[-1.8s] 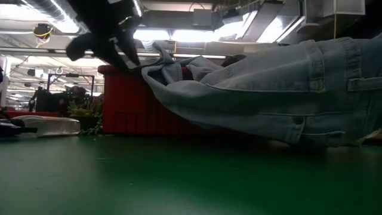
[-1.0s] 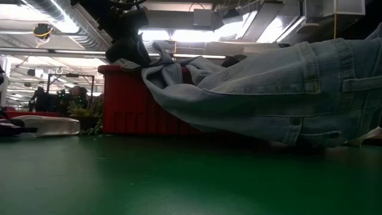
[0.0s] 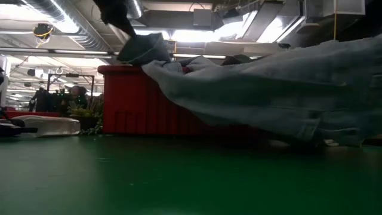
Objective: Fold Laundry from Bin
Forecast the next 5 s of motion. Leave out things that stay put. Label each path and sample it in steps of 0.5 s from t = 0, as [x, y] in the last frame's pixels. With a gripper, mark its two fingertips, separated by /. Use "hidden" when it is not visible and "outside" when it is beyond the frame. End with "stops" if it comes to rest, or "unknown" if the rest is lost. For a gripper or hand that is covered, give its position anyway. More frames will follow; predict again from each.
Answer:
light blue jeans: [279, 91] [270, 98] [257, 108] [231, 119] [217, 121] [216, 122] [215, 124] [215, 125] [214, 129] [209, 131] [202, 135]
left gripper: [133, 38]/[136, 36] outside outside outside outside outside outside outside [43, 102]/[53, 104] [8, 130]/[17, 129] [0, 113]/[4, 112]

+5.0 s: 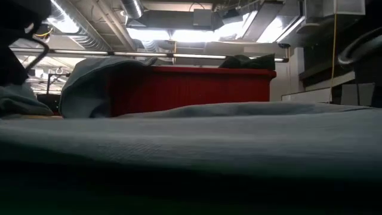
light blue jeans: [202, 135] [201, 143] [200, 148] [200, 148] [200, 148] [204, 150] [208, 151] stops
left gripper: [0, 113]/[4, 112] [1, 105]/[9, 102] [11, 97]/[29, 91] [73, 104]/[91, 99] [109, 107]/[131, 103] [115, 125]/[131, 122] [110, 131]/[121, 128] [96, 133]/[105, 130] [82, 138]/[89, 137] [92, 128]/[96, 127] [105, 111]/[109, 110]
right gripper: outside outside outside [324, 109]/[335, 111] [273, 122]/[289, 124] [290, 130]/[300, 131] [302, 133]/[308, 133] [308, 133]/[313, 133] [312, 133]/[316, 133] [301, 124]/[306, 125] [294, 114]/[299, 115]

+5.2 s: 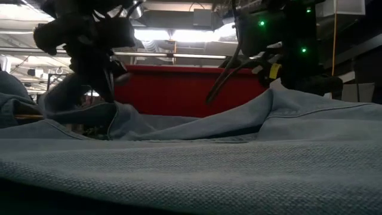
light blue jeans: [209, 150] [209, 151] [209, 151] [209, 151] [209, 151] [205, 153] [204, 154] [202, 155] stops
left gripper: [110, 104]/[113, 103] [95, 115]/[100, 113] [94, 115]/[106, 112] [125, 75]/[136, 73] [84, 104]/[94, 102] [33, 146]/[47, 145] [57, 131]/[68, 130] [80, 117]/[90, 115] [104, 103]/[112, 100] [150, 91]/[159, 88] [133, 82]/[141, 79]
right gripper: [294, 111]/[299, 112] [290, 112]/[296, 113] [285, 113]/[297, 114] [252, 116]/[263, 118] [235, 124]/[245, 126] [232, 131]/[240, 132] [231, 126]/[239, 127] [230, 121]/[238, 122] [229, 116]/[237, 117] [229, 113]/[236, 115] [229, 112]/[236, 114]

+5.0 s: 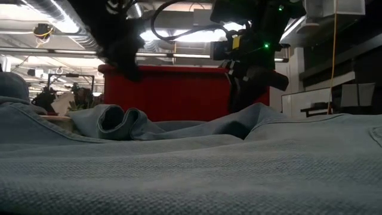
left gripper: [133, 82]/[141, 79] [127, 88]/[136, 87] [121, 94]/[131, 94] [115, 100]/[126, 102] [107, 105]/[118, 108] [99, 109]/[110, 114] [97, 101]/[107, 105] [99, 84]/[106, 85] [106, 69]/[111, 68] [119, 58]/[123, 56] [126, 51]/[130, 48]
right gripper: [229, 112]/[236, 114] [229, 112]/[236, 114] [229, 112]/[236, 114] [229, 112]/[236, 114] [229, 112]/[236, 114] [229, 112]/[236, 114] [213, 99]/[219, 102] [187, 77]/[191, 83] [169, 62]/[171, 70] [163, 58]/[165, 68] [159, 58]/[163, 70]

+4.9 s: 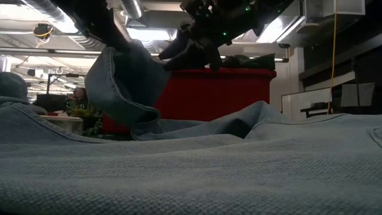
left gripper: [125, 52]/[129, 50] [134, 41]/[138, 39] [141, 33]/[145, 30] [141, 32]/[145, 29] [138, 27]/[146, 23] [139, 53]/[152, 49] [136, 89]/[154, 88] [110, 119]/[126, 115] [97, 129]/[110, 125] [106, 121]/[119, 118] [94, 96]/[106, 95]
right gripper: [159, 57]/[164, 68] [157, 66]/[163, 80] [156, 73]/[161, 85] [157, 68]/[159, 71] [161, 42]/[164, 46] [160, 28]/[163, 31] [160, 25]/[162, 28] [172, 38]/[175, 41] [189, 65]/[192, 67] [198, 76]/[201, 78] [203, 80]/[206, 81]

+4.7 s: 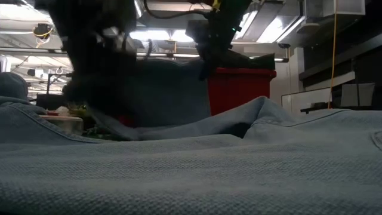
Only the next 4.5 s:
left gripper: [110, 117]/[124, 113] [85, 85]/[97, 86] [66, 60]/[76, 64] [82, 61]/[92, 63] [111, 65]/[118, 64] [118, 67]/[124, 65] [126, 79]/[132, 77] [116, 119]/[122, 117] [109, 140]/[115, 139] [111, 140]/[116, 139]
right gripper: [200, 78]/[203, 79] [205, 81]/[208, 82] [214, 83]/[217, 84] [232, 83]/[235, 84] [244, 86]/[247, 87] [255, 97]/[261, 98] [255, 97]/[269, 100] [268, 99]/[281, 100] [256, 106]/[267, 105] [251, 115]/[261, 116]

